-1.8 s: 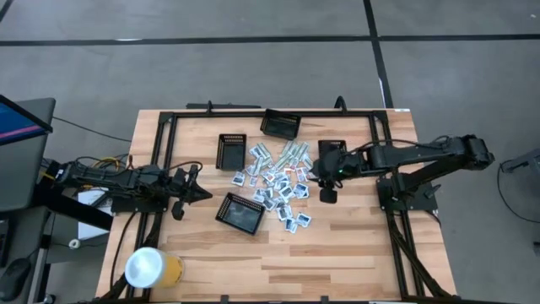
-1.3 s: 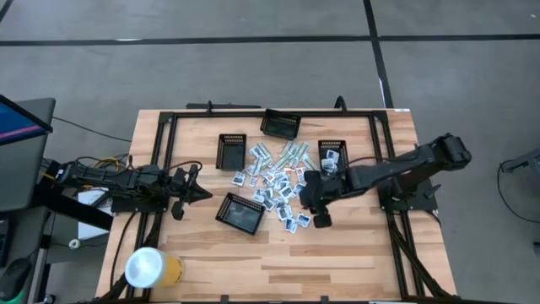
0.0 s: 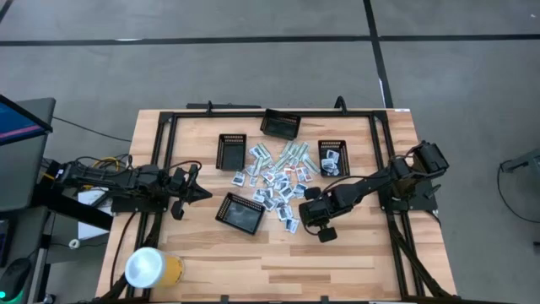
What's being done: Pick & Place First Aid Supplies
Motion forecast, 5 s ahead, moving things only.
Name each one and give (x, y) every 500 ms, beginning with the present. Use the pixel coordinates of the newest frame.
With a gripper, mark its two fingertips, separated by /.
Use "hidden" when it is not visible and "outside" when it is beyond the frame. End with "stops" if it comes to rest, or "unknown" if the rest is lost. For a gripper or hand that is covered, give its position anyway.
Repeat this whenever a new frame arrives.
blue and white sachet: (291, 225) (291, 225) (291, 225) (291, 225) (291, 225) (291, 225) (291, 225) (291, 225) (292, 225) (295, 215) (300, 198)
robot's right gripper: (311, 220)/(311, 220) (313, 189)/(313, 189) (331, 161)/(332, 160) (329, 160)/(332, 155) (304, 174)/(305, 169) (295, 196)/(295, 191) (293, 222)/(292, 217) (292, 232)/(291, 227) (295, 233)/(294, 229) (296, 230)/(296, 230) (293, 210)/(293, 210)

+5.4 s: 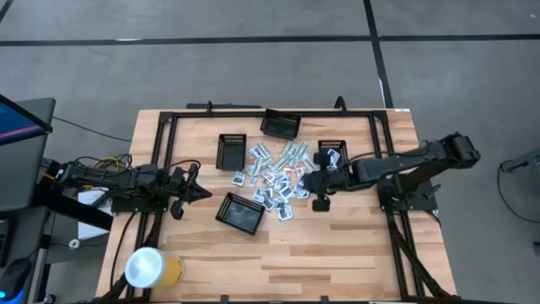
blue and white sachet: (305, 184) hidden hidden hidden hidden hidden (327, 161) stops
robot's right gripper: (305, 181)/(305, 181) (324, 164)/(324, 164) (328, 158)/(328, 158) (328, 158)/(329, 157) (325, 161)/(329, 155) (293, 186)/(294, 179) (292, 215)/(291, 209) (289, 220)/(288, 214) (288, 223)/(287, 219) (289, 219)/(289, 219) (283, 202)/(283, 202)

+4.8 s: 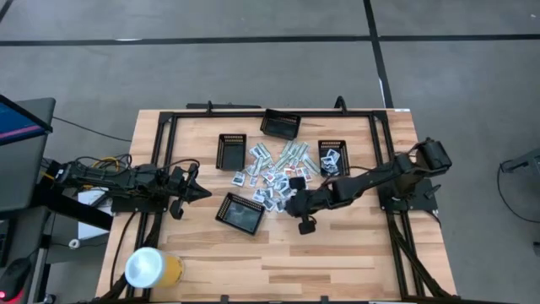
grey and white sachet: (283, 206) (278, 202) (259, 209) (254, 210) (251, 217) (247, 219) stops
robot's right gripper: (284, 209)/(284, 209) (280, 200)/(280, 200) (264, 212)/(264, 212) (257, 214)/(257, 214) (258, 217)/(257, 214) (264, 218)/(261, 214) (283, 212)/(281, 207) (283, 206)/(281, 202) (282, 211)/(280, 207) stops

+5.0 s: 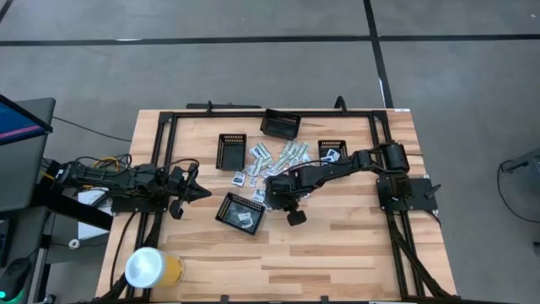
grey and white sachet: hidden hidden (262, 198) (260, 202) (258, 208) (254, 213) (245, 216) (239, 218) stops
robot's left gripper: (211, 194)/(211, 194) (211, 194)/(211, 194) (211, 194)/(211, 194) (211, 194)/(211, 194) (212, 187)/(212, 188) stops
robot's right gripper: (283, 210)/(283, 210) (278, 197)/(278, 197) (265, 200)/(265, 200) (259, 211)/(259, 211) (261, 222)/(260, 222) (258, 223)/(258, 223) (256, 224)/(254, 222) (255, 203)/(254, 199) (268, 202)/(267, 198) stops

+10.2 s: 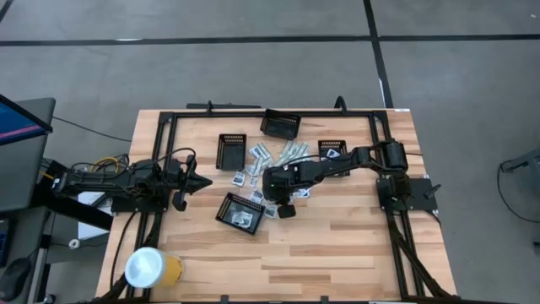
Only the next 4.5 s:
robot's right gripper: (272, 201)/(271, 199) (273, 206)/(271, 200) (274, 206)/(272, 197) (274, 202)/(274, 201) (272, 198)/(272, 198) (263, 192)/(263, 191) (254, 199)/(254, 199) (250, 212)/(250, 211) (258, 211)/(255, 205) (275, 205)/(273, 199)

